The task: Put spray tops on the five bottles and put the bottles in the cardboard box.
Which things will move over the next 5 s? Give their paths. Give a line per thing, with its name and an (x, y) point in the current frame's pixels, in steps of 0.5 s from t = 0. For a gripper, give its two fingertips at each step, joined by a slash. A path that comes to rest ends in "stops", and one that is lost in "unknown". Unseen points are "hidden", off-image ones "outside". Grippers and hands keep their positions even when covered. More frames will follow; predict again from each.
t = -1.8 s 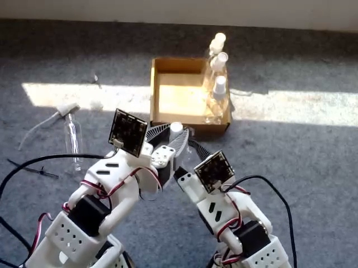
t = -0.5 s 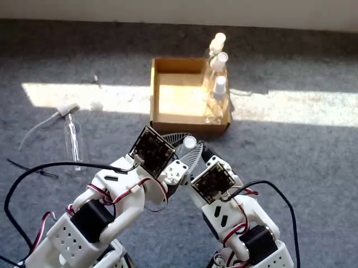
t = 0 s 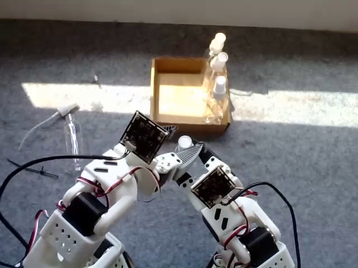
clear plastic bottle: (187, 161) (190, 158) (192, 156) hidden (164, 68) (167, 59) (173, 61) (178, 63) (181, 64) (178, 62) (177, 61)
white spray top with tube: (186, 147) (188, 143) (189, 141) hidden (160, 49) (164, 40) (170, 41) (176, 43) (178, 41) (175, 36) (173, 32)
left gripper: (177, 128)/(202, 143) (157, 115)/(189, 133) (125, 107)/(164, 123) (63, 121)/(110, 125) (81, 147)/(120, 153) (84, 150)/(123, 156) stops
right gripper: (175, 155)/(200, 143) (175, 152)/(199, 139) (173, 141)/(194, 127) (158, 100)/(180, 84) (149, 61)/(172, 48) (154, 38)/(178, 34) (160, 41)/(184, 36) (166, 43)/(190, 38) (169, 43)/(193, 38) (167, 41)/(192, 36) (166, 39)/(191, 35)

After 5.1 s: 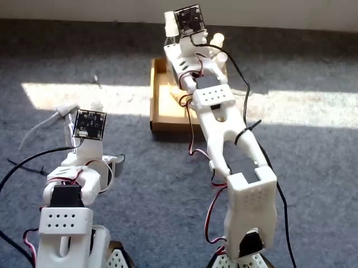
clear plastic bottle: (177, 61) (178, 71) (177, 88) (175, 99) (176, 102) (176, 103) (175, 103) (176, 110) (176, 109) (176, 109) (207, 115)
white spray top with tube: (173, 32) hidden hidden (180, 144) (181, 149) (181, 151) (181, 152) (183, 160) (183, 160) (183, 161) (215, 189)
right gripper: (166, 39)/(191, 35) (169, 45)/(196, 40) (168, 44)/(201, 39) (168, 42)/(201, 37) (161, 90)/(194, 80) (161, 104)/(192, 94) (164, 105)/(188, 98) (164, 106)/(185, 100) (164, 103)/(185, 97) (164, 100)/(186, 94) (195, 106)/(220, 102)

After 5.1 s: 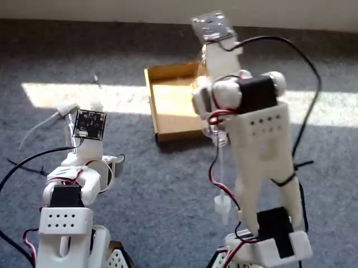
clear plastic bottle: (215, 116) (289, 138) (286, 162) (291, 164) (293, 165) (287, 170) (283, 173) (284, 176) hidden hidden hidden
white spray top with tube: (223, 195) (243, 224) (241, 222) (242, 222) (242, 221) (241, 221) (240, 221) (239, 220) stops
right gripper: (202, 108)/(228, 104) (275, 132)/(300, 137) (276, 152)/(299, 159) (284, 155)/(310, 158) (290, 171)/(305, 149) (291, 180)/(289, 140) (287, 183)/(282, 152) (279, 180)/(289, 161) (273, 170)/(295, 161) (280, 159)/(302, 154) (282, 158)/(303, 153)

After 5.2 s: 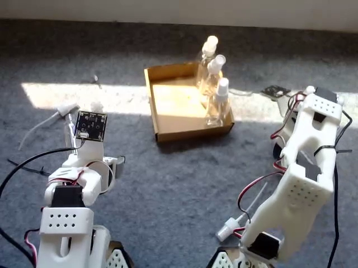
white spray top with tube: (238, 219) (238, 219) (238, 219) (238, 219) (238, 219) hidden hidden hidden hidden hidden (143, 114)
left gripper: (85, 150)/(124, 157) (89, 150)/(127, 158) (92, 151)/(131, 159) (124, 165)/(154, 178) (175, 189)/(190, 209) (203, 202)/(212, 225) (215, 210)/(224, 231) (224, 217)/(232, 234) (214, 204)/(220, 216) (175, 159)/(181, 172) (112, 130)/(119, 142)
right gripper: (281, 160)/(302, 155) (281, 165)/(303, 160) (282, 169)/(303, 164) (289, 168)/(311, 164) (302, 162)/(323, 161) (313, 164)/(334, 164) (324, 172)/(344, 172) (330, 176)/(351, 177) (326, 172)/(346, 172) (305, 156)/(326, 153) (253, 132)/(269, 117)

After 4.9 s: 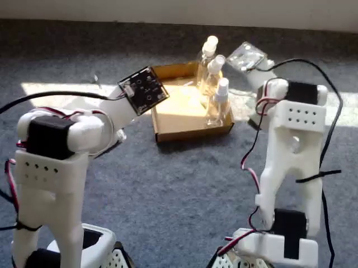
clear plastic bottle: hidden (251, 140) (230, 145) (217, 147) (214, 149) (210, 151) (207, 152) (204, 153) (201, 153) stops
white spray top with tube: (143, 114) hidden hidden hidden hidden hidden hidden hidden hidden (165, 153) (165, 148)
left gripper: (113, 127)/(121, 139) (109, 142)/(113, 155) (124, 150)/(126, 164) (137, 152)/(139, 166) (142, 152)/(144, 166) (148, 151)/(150, 165) (153, 151)/(155, 165) (155, 150)/(157, 165) (157, 150)/(159, 165) (152, 138)/(157, 166) (142, 116)/(154, 158)
right gripper: (257, 128)/(277, 116) (236, 145)/(233, 122) (218, 152)/(219, 132) (204, 155)/(206, 135) (201, 156)/(205, 136) (198, 157)/(204, 137) (196, 158)/(203, 137) (194, 158)/(202, 138) (192, 158)/(200, 138) (187, 158)/(195, 140) (183, 158)/(192, 141)

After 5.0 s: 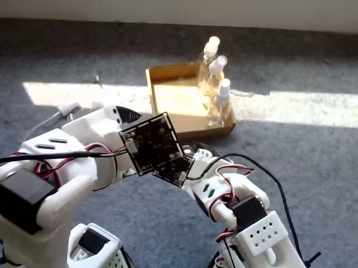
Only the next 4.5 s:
clear plastic bottle: (200, 154) (204, 128) (205, 111) (204, 99) (181, 57) (175, 68) (172, 75) (169, 83) (173, 88) (176, 93)
white spray top with tube: (165, 148) (177, 103) (198, 88) (202, 83) (180, 35) (173, 47) (171, 55) (168, 63) (173, 69) (178, 76)
left gripper: (142, 116)/(154, 158) (76, 116)/(111, 123) (69, 120)/(107, 121) (74, 122)/(112, 125) (77, 125)/(115, 128) (81, 126)/(119, 131) stops
right gripper: (183, 158)/(192, 141) (183, 125)/(206, 112) (185, 98)/(213, 89) (181, 83)/(212, 71) (163, 38)/(191, 33) (159, 52)/(189, 51) (157, 61)/(187, 59) (156, 70)/(185, 67) (157, 74)/(189, 71) (159, 78)/(193, 75)

